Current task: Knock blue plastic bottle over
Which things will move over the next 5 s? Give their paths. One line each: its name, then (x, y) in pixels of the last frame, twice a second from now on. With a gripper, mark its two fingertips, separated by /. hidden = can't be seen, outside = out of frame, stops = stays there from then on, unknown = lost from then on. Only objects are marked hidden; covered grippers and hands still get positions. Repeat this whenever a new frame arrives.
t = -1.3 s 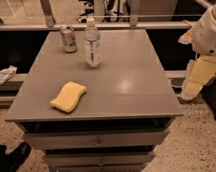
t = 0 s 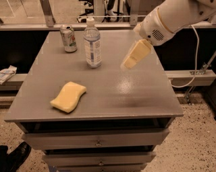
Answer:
clear plastic bottle with blue label: (92, 45) (92, 45) (92, 45) (92, 45) (92, 45) (92, 45) (91, 44) (103, 31) (113, 21) (123, 30) (127, 47)
robot gripper: (124, 68)/(134, 30) (116, 66)/(129, 29) (108, 63)/(123, 28) (99, 59)/(115, 27) (87, 53)/(103, 26) (80, 52)/(94, 29) (83, 46)/(88, 38) (95, 33)/(99, 26) (105, 26)/(108, 19) (116, 35)/(118, 27) (122, 51)/(123, 42)

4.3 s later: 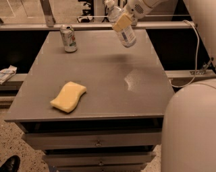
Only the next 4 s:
clear plastic bottle with blue label: (122, 25) (126, 41) (126, 51) (124, 59) (121, 67) (118, 72) (120, 76) (119, 74) (119, 74)
robot gripper: (114, 29)/(117, 22) (120, 46)/(121, 37) (121, 56)/(122, 46) (118, 65)/(119, 53) (119, 71)/(116, 53) (122, 74)/(116, 50) (125, 74)/(120, 48) (133, 69)/(133, 40) (142, 65)/(148, 34)

